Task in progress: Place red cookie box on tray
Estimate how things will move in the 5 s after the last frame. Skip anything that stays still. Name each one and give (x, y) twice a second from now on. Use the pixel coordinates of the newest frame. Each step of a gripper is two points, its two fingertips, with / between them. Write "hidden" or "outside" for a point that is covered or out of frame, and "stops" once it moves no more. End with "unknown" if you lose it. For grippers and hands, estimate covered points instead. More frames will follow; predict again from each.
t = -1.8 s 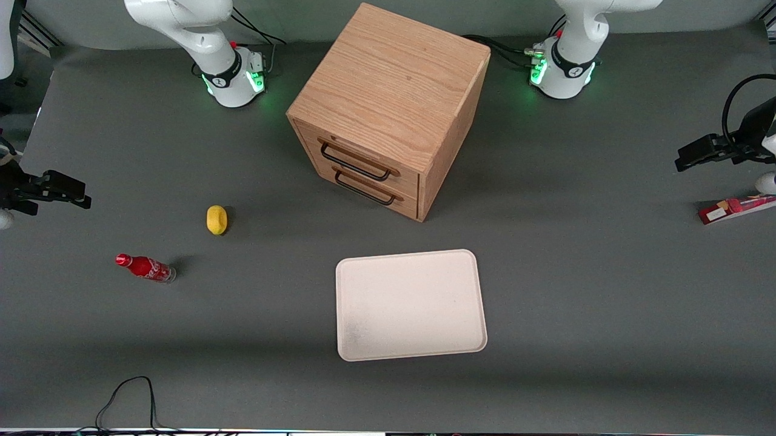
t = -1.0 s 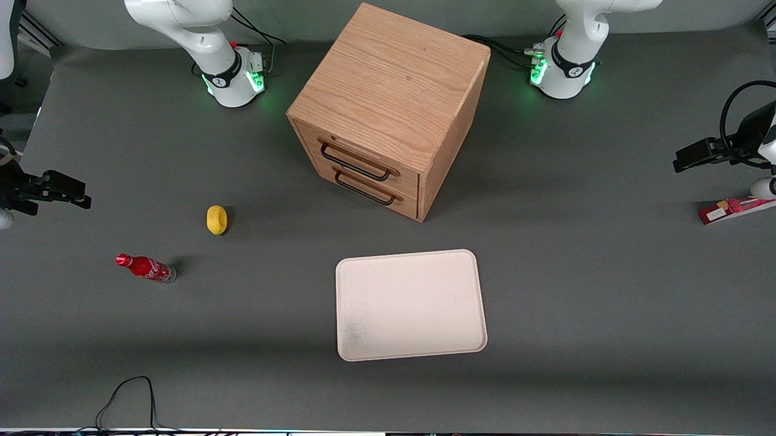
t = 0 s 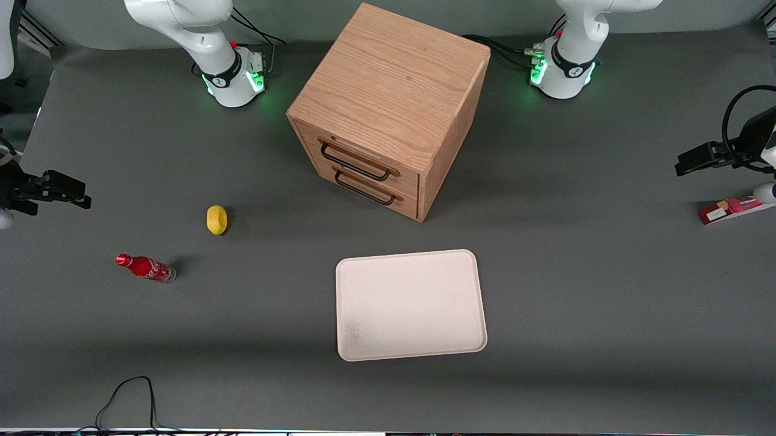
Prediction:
gripper: (678, 171)/(729, 164) (713, 165)/(765, 157) outside outside outside outside (761, 177)/outside (752, 180)/(774, 209) (746, 183)/(766, 208) (752, 196)/(754, 199) (755, 200)/(756, 201)

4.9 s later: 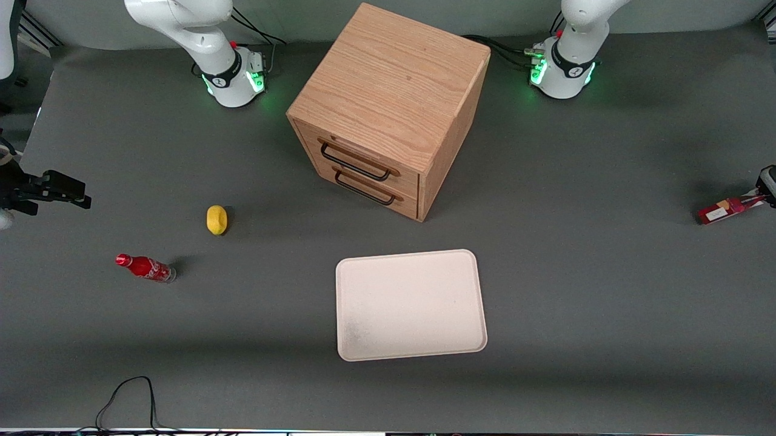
red cookie box: (738, 205) (771, 202) hidden hidden (706, 216) (599, 245) (514, 277) (475, 297) (466, 299) stops
gripper: (753, 200)/(754, 201) outside outside outside (717, 203)/(719, 204) (585, 230)/(588, 231) (509, 279)/(511, 279) (466, 298)/(468, 298) (465, 298)/(467, 298) (463, 295)/(468, 294) (453, 298)/(483, 293)

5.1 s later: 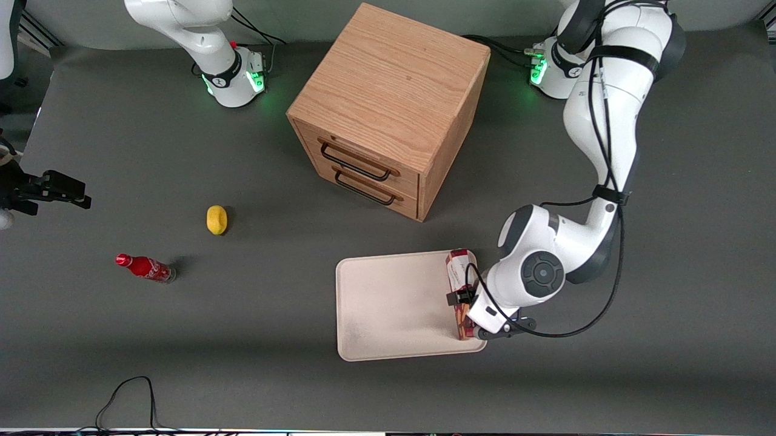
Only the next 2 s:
gripper: (455, 299)/(488, 293) (513, 280)/(551, 271) (613, 233)/(656, 224) (657, 190)/(703, 178) (698, 168)/(747, 156)

